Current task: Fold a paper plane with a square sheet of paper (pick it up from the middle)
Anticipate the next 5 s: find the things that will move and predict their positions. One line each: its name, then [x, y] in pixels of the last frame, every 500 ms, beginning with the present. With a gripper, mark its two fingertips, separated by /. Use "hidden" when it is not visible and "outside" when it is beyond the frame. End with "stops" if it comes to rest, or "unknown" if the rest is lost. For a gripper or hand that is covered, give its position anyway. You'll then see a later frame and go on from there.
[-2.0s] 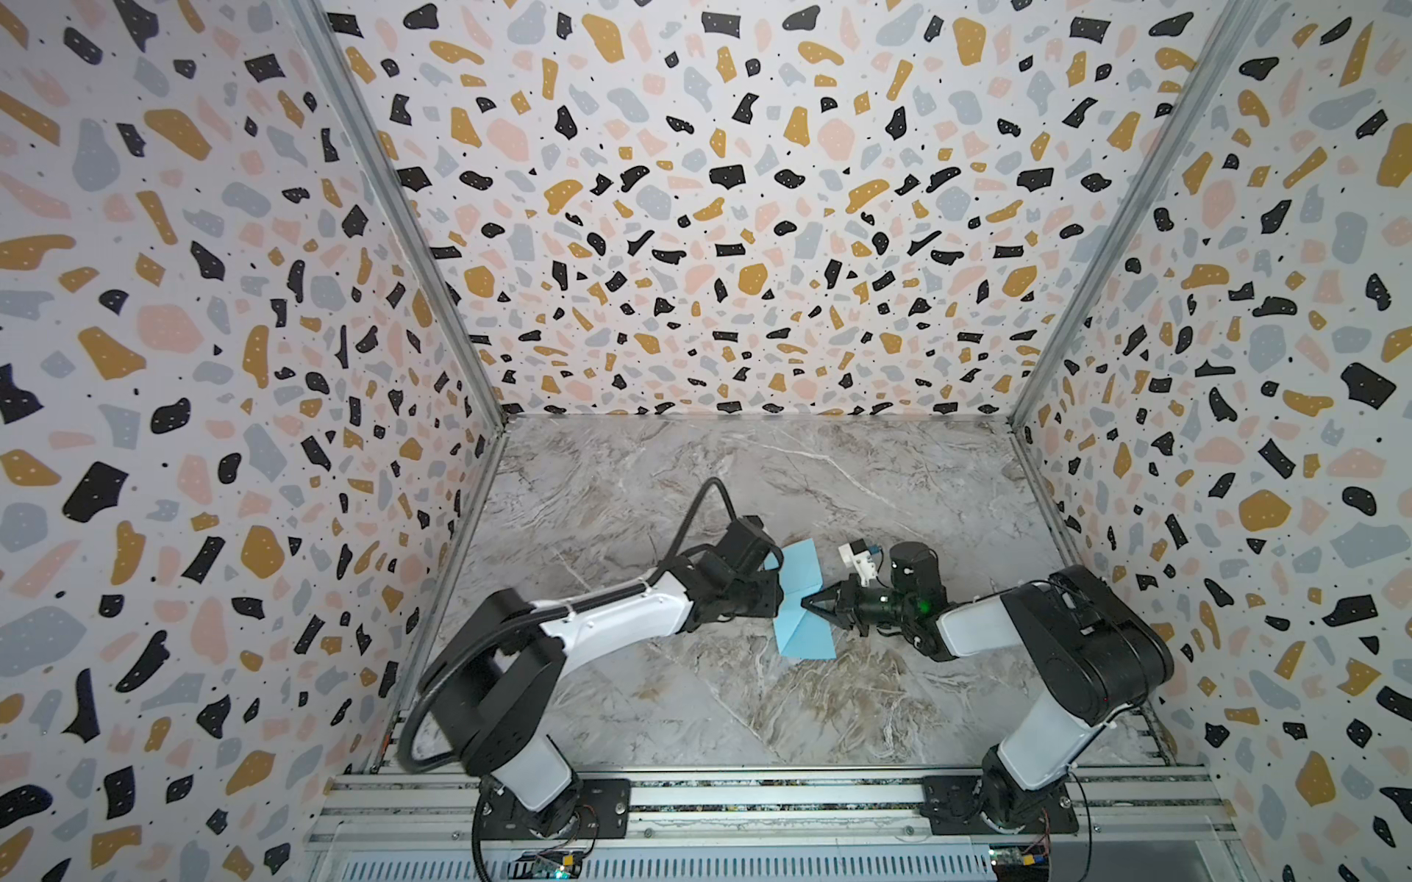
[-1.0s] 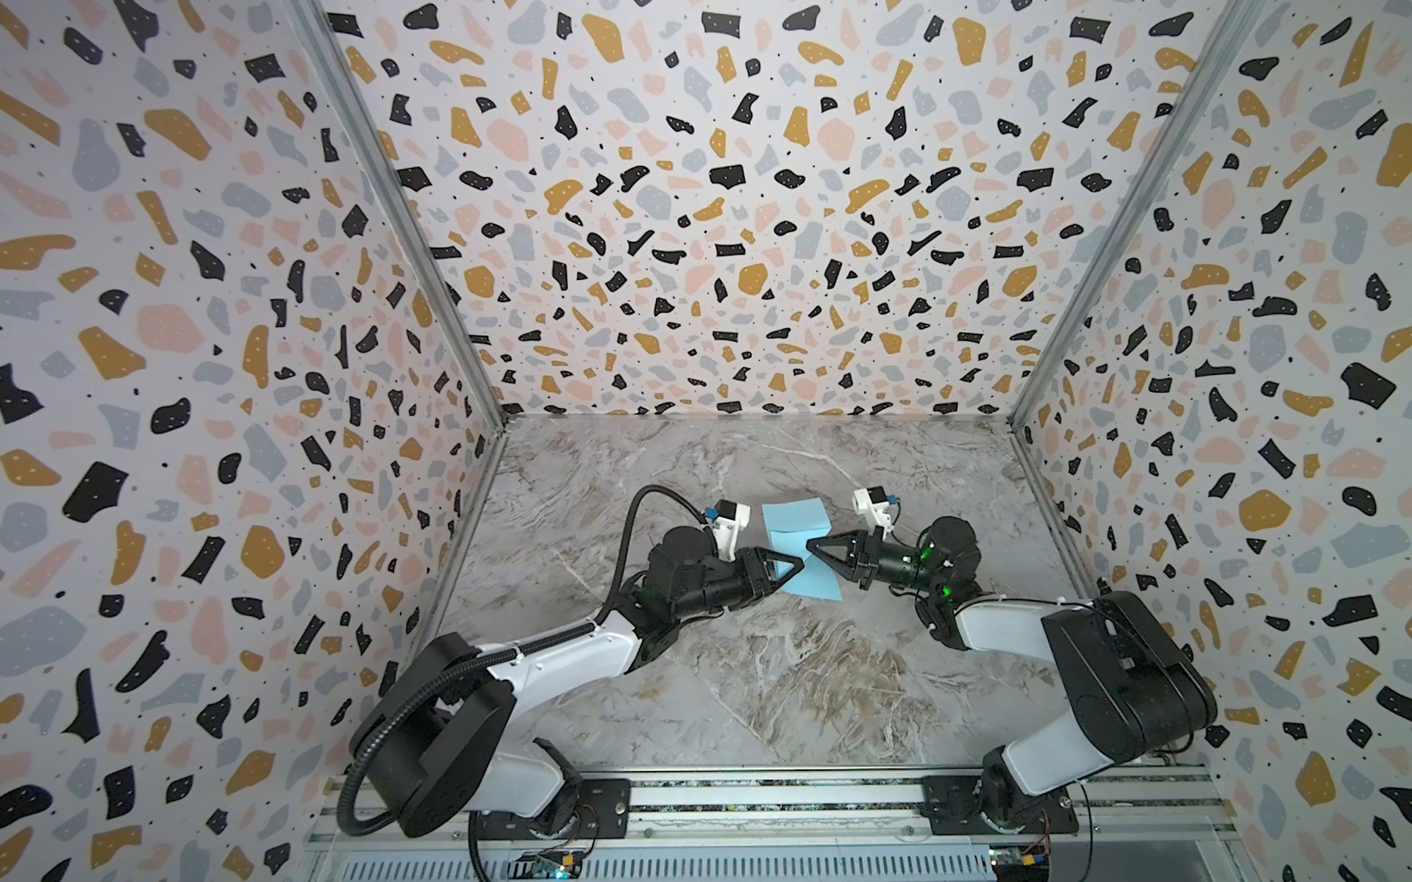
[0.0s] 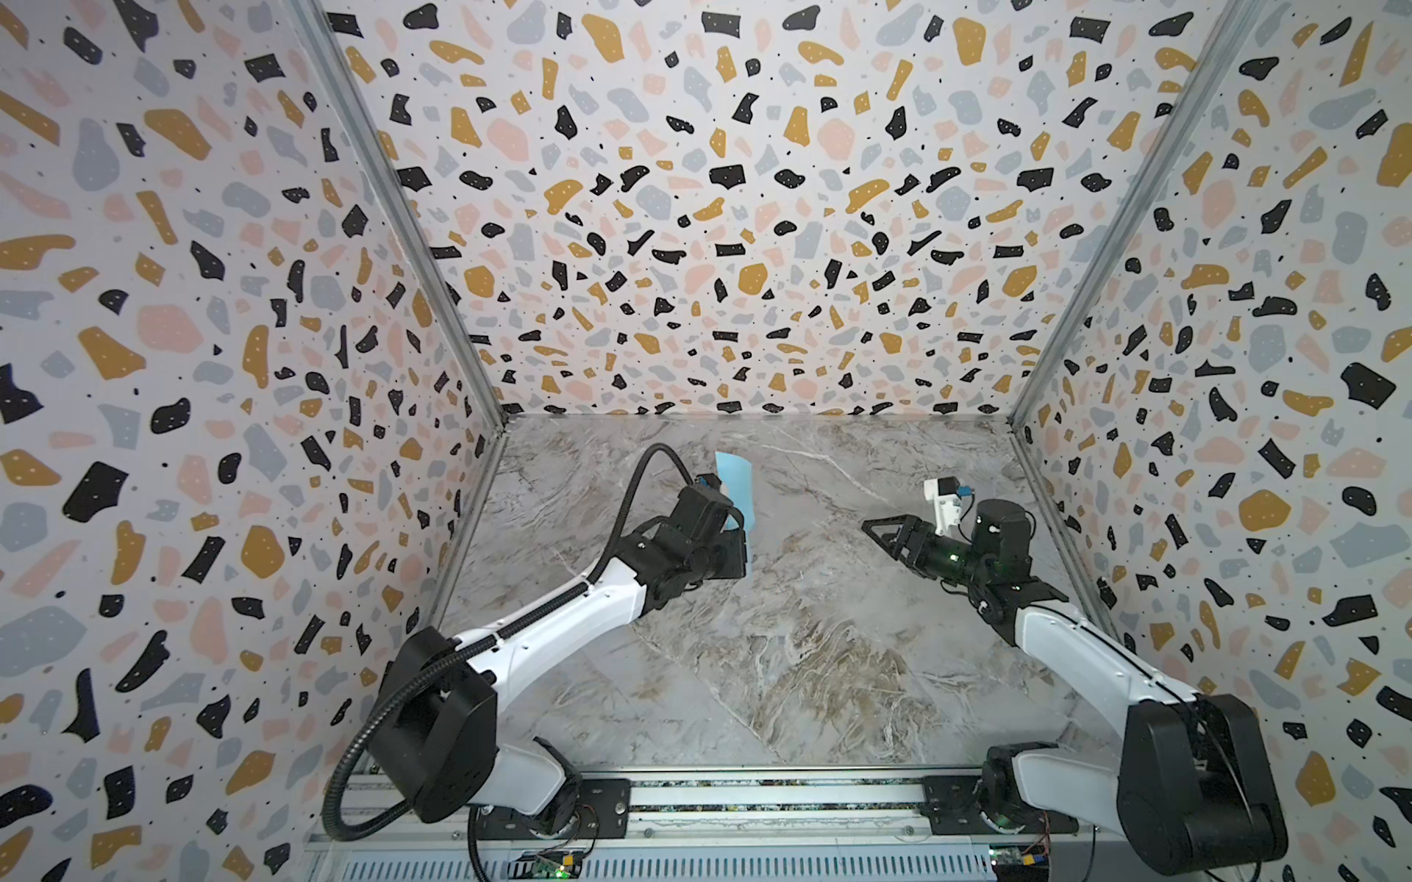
light blue paper sheet: [733, 503] [699, 538] [726, 582] [726, 582] [743, 595] [752, 609] [752, 612] [752, 613] [753, 612] stops
robot's left gripper: [738, 550]/[738, 550] [693, 586]/[698, 587] [699, 568]/[739, 573] [626, 571]/[674, 561] [625, 573]/[671, 560] [667, 598]/[707, 585] [698, 628]/[734, 612] [718, 653]/[743, 639] [737, 641]/[749, 632] [743, 625]/[743, 625] [748, 612]/[748, 612]
robot's right gripper: [863, 527]/[879, 539] [873, 538]/[896, 550] [838, 568]/[861, 576] [716, 602]/[736, 601] [707, 611]/[727, 609] [756, 634]/[775, 629] [756, 612]/[768, 613] [761, 616]/[771, 618] [762, 615]/[772, 617] [759, 611]/[779, 608] [762, 636]/[783, 607]

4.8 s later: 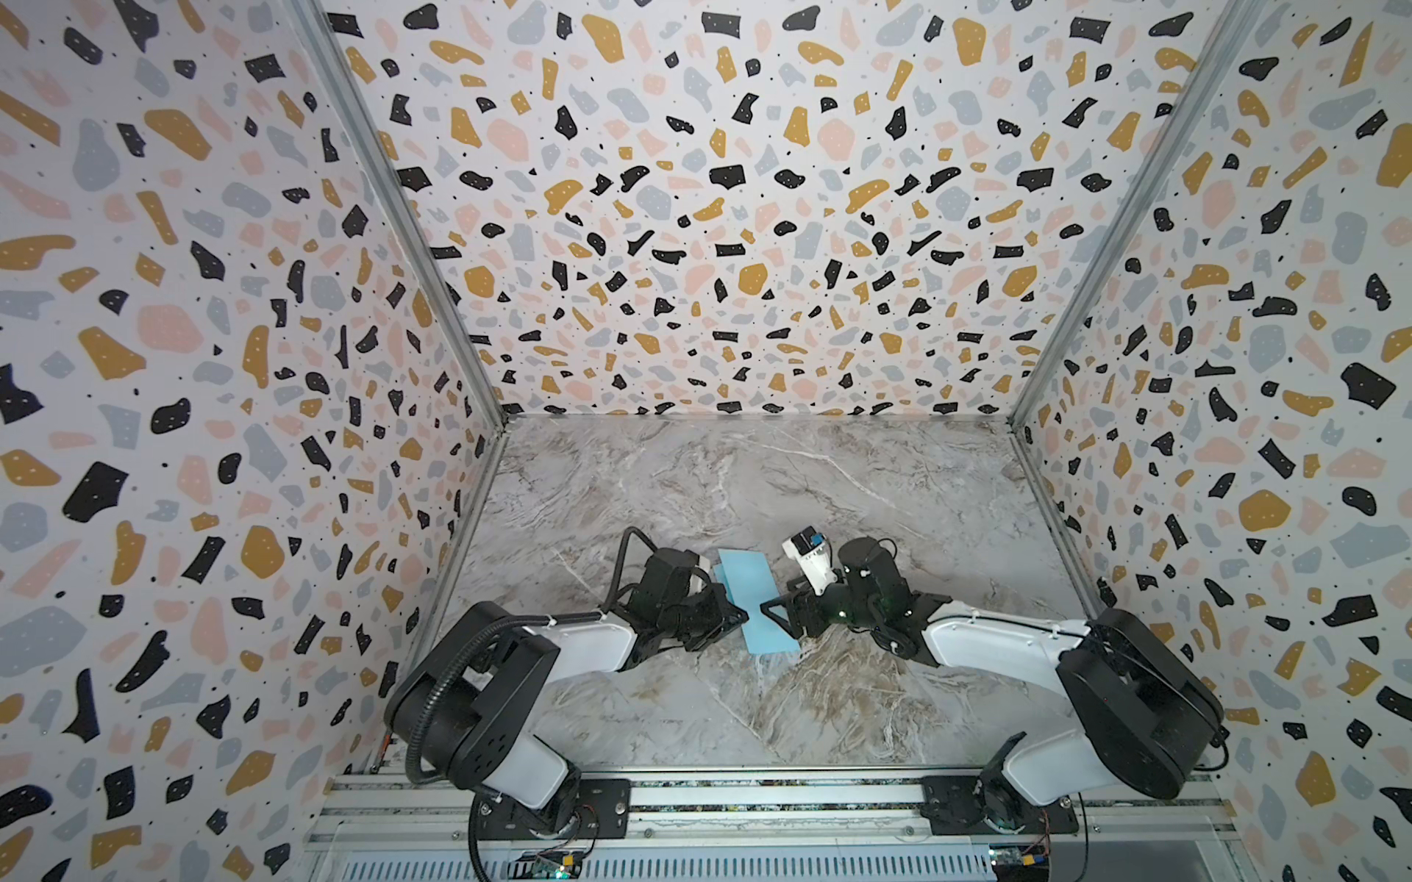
light blue paper sheet: [757, 602] [757, 602] [757, 604] [743, 612] [734, 623] stops
robot's left gripper: [747, 616]/[747, 616] [749, 612]/[749, 612] [748, 616]/[748, 616] [727, 610]/[740, 599] [720, 587]/[732, 582] [728, 609]/[732, 607] [737, 608]/[738, 608] [741, 608]/[741, 608] [741, 608]/[741, 608] [726, 601]/[729, 600] [725, 604]/[725, 604]
robot's right gripper: [762, 607]/[785, 588] [758, 656]/[773, 619] [752, 649]/[762, 624] [749, 645]/[749, 645] [739, 666]/[739, 666] [739, 661]/[739, 661] [745, 647]/[745, 647] stops

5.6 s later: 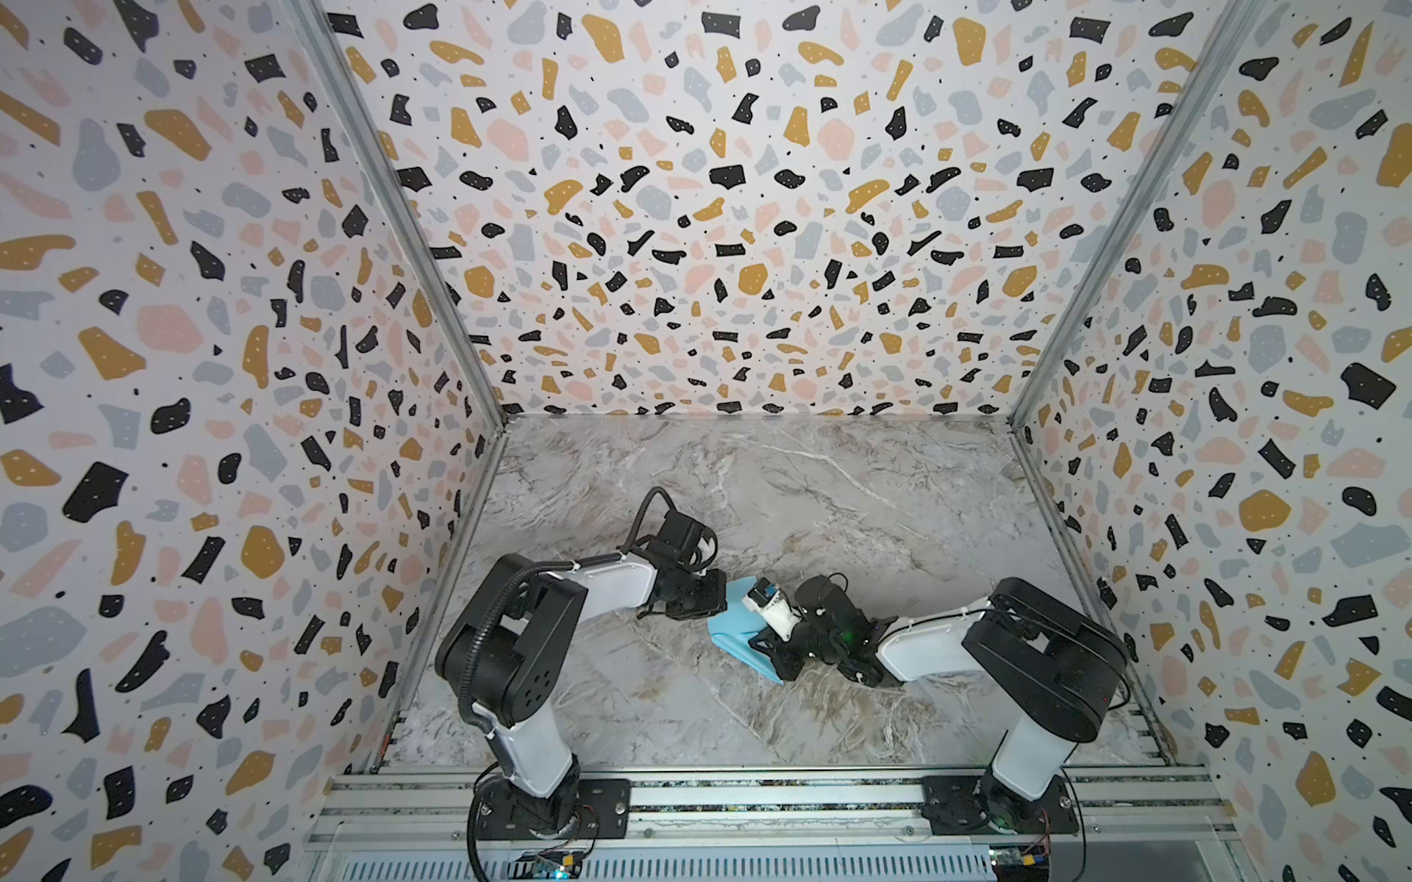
robot's left gripper: [725, 604]/[725, 604] [725, 604]/[725, 604] [726, 605]/[726, 605] [726, 605]/[726, 605] [726, 604]/[726, 604] [726, 604]/[726, 604] [725, 604]/[725, 604] [724, 595]/[730, 594] [734, 634]/[737, 632] [741, 639]/[742, 639] [736, 644]/[736, 644]

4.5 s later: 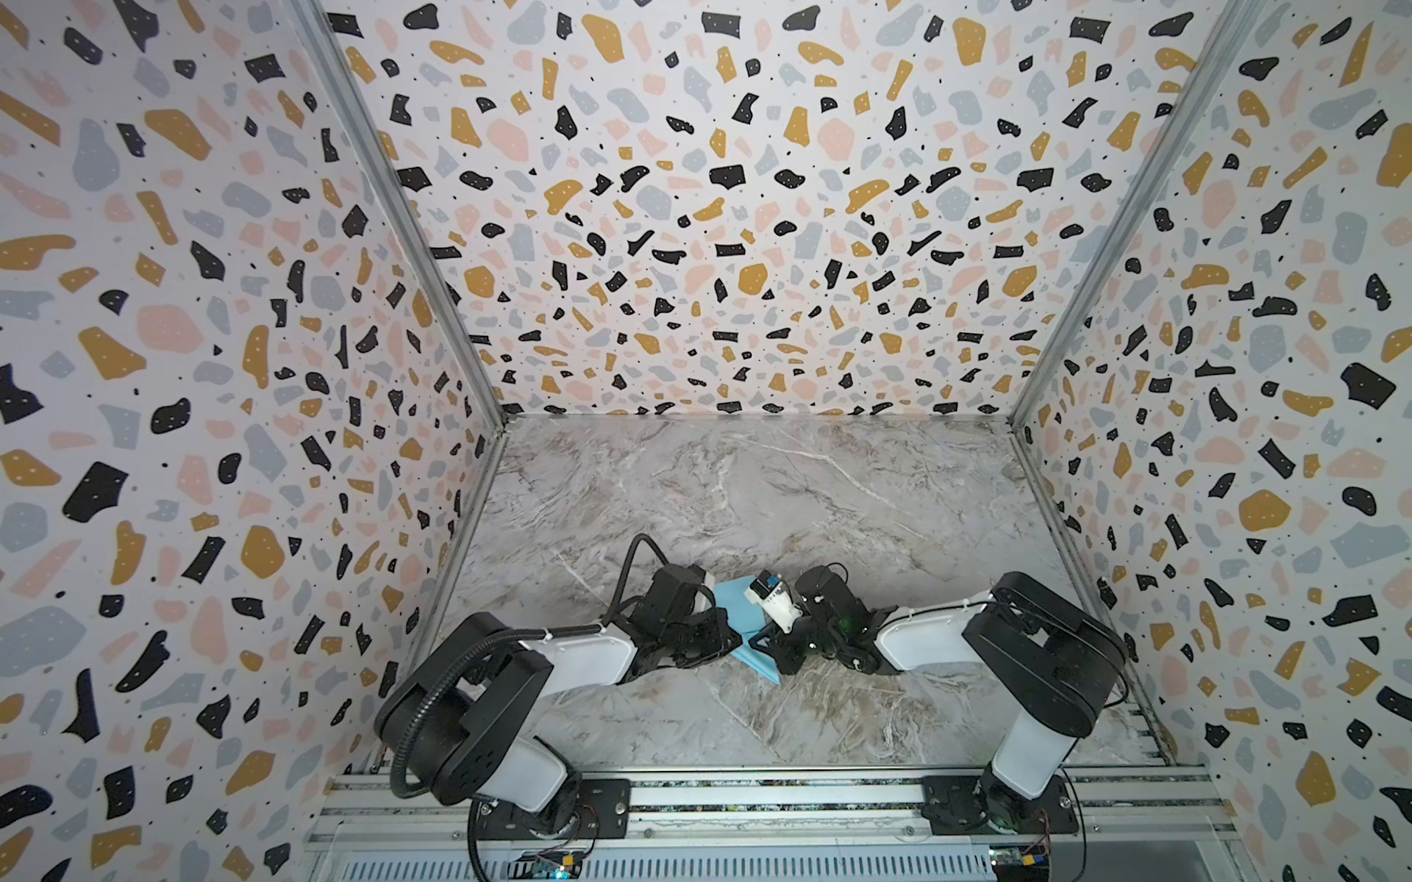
robot's right gripper: [750, 642]/[751, 641] [750, 641]/[751, 640] [749, 641]/[751, 639] [759, 613]/[773, 606] [747, 655]/[755, 654] [743, 660]/[748, 660] [745, 661]/[750, 662] [748, 660]/[753, 660] [757, 660]/[763, 661] [768, 664]/[773, 664] [751, 662]/[756, 662]

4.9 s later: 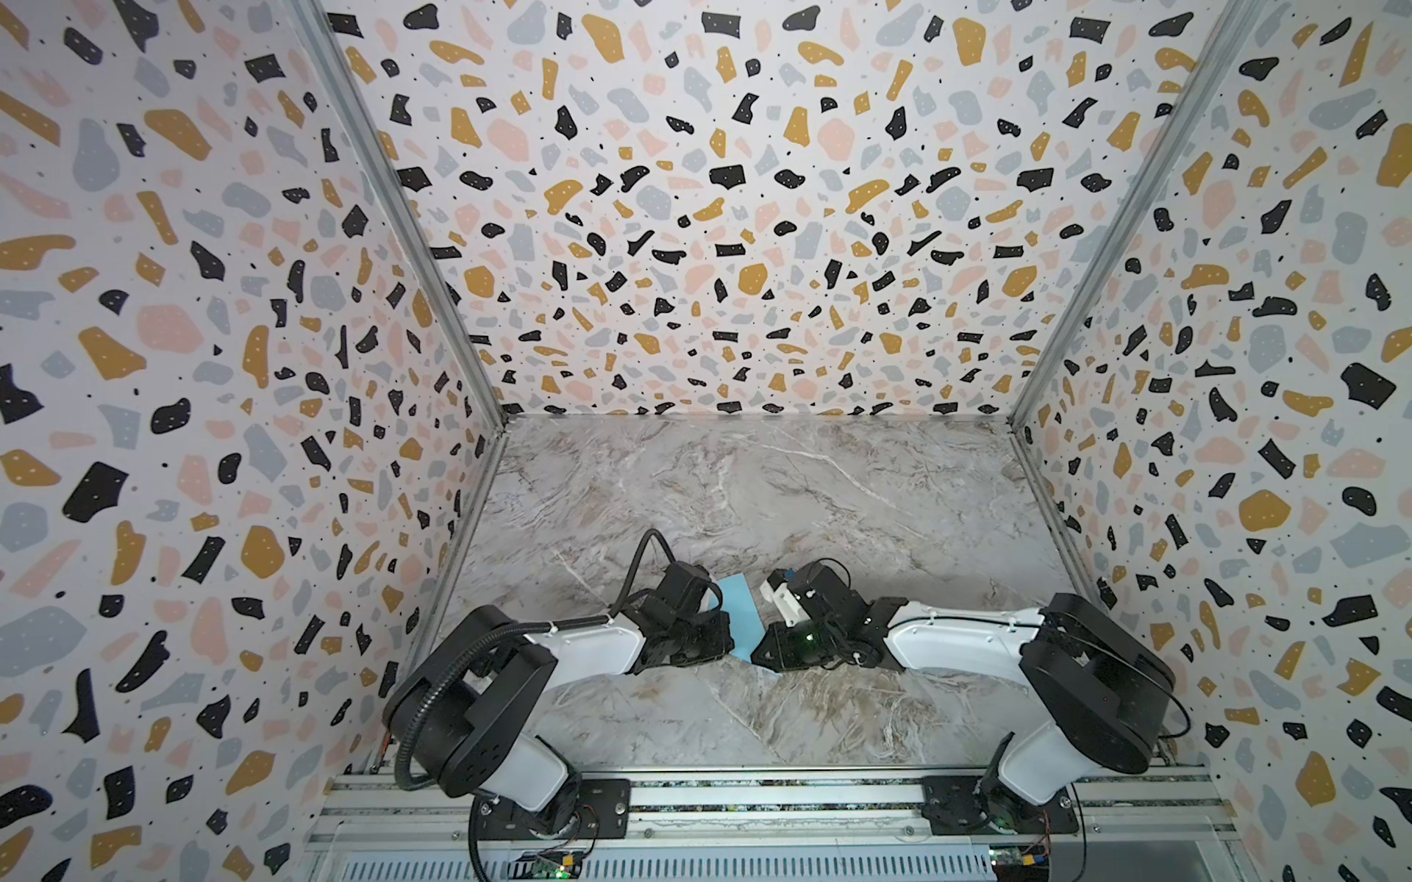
robot's right gripper: [751, 658]/[755, 658] [756, 662]/[760, 662] [761, 666]/[765, 666] [776, 674]/[779, 674] [775, 666]/[779, 666] [762, 667]/[766, 667] stops

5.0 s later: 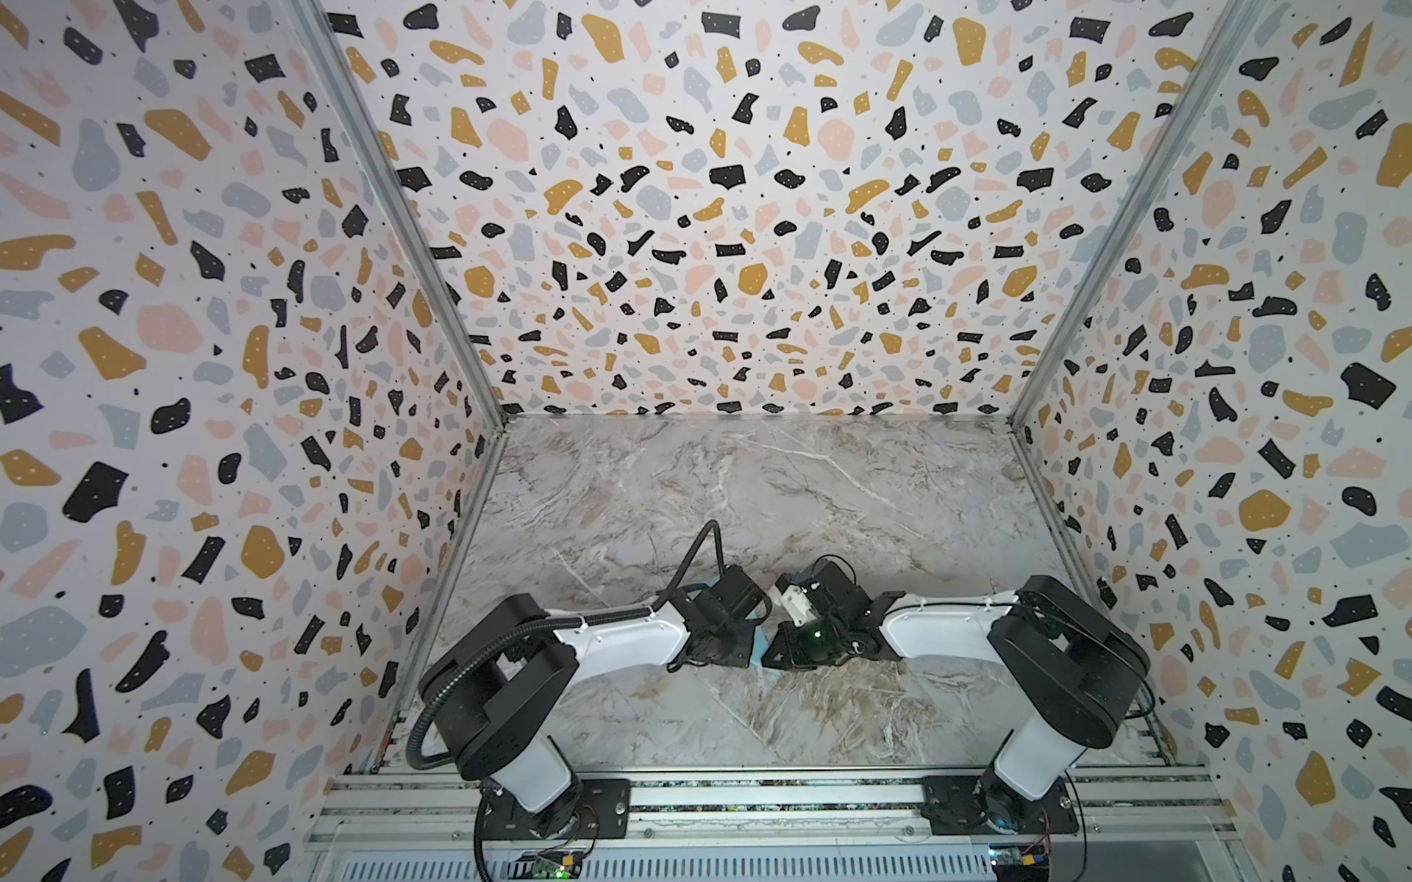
robot's left gripper: [735, 645]/[735, 645] [727, 642]/[727, 642] [718, 640]/[718, 640] [698, 634]/[698, 634] [679, 596]/[699, 594] [676, 621]/[717, 611] [704, 638]/[732, 624] [720, 633]/[741, 620] [724, 629]/[740, 617] stops
robot's right gripper: [762, 661]/[766, 662] [762, 662]/[766, 662] [762, 661]/[765, 662] [761, 661]/[765, 661] [756, 643]/[768, 641] [756, 635]/[772, 622] [764, 630]/[777, 621] stops

